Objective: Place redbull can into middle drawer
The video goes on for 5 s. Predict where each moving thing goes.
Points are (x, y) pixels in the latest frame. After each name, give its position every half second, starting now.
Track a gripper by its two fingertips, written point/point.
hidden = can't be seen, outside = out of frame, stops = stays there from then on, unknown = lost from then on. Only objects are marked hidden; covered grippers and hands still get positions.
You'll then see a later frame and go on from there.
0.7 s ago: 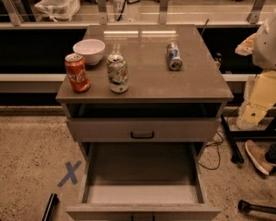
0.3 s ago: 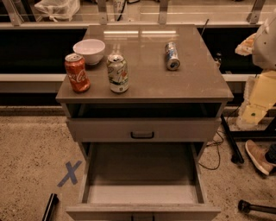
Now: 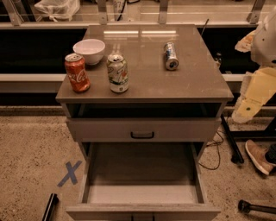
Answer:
blue and silver Red Bull can: (171, 56) (173, 56) (174, 56) (174, 56) (174, 56) (174, 56) (174, 56) (178, 51) (190, 36) (188, 32) (185, 45)
robot gripper with yellow fingers: (236, 119)/(236, 47) (215, 79)/(241, 31) (194, 52)/(232, 22) (177, 39)/(220, 24) (166, 40)/(212, 35) (159, 49)/(200, 43) (163, 54)/(188, 49) (170, 52)/(183, 47) (182, 38)/(192, 32) (180, 36)/(189, 28) (179, 51)/(185, 39)

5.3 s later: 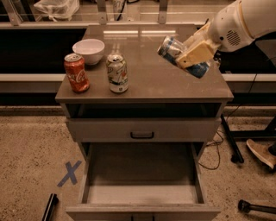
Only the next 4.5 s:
blue and silver Red Bull can: (184, 57) (178, 60) (171, 92) (165, 127) (160, 142) (150, 162) (148, 178) (152, 185) (153, 188) (154, 189)
robot gripper with yellow fingers: (178, 63)/(183, 49) (172, 66)/(177, 52) (166, 99)/(170, 84) (161, 134)/(164, 118) (156, 148)/(159, 132) (146, 167)/(147, 154) (144, 184)/(145, 171) (150, 191)/(151, 177) (151, 193)/(152, 180) (151, 193)/(154, 180)

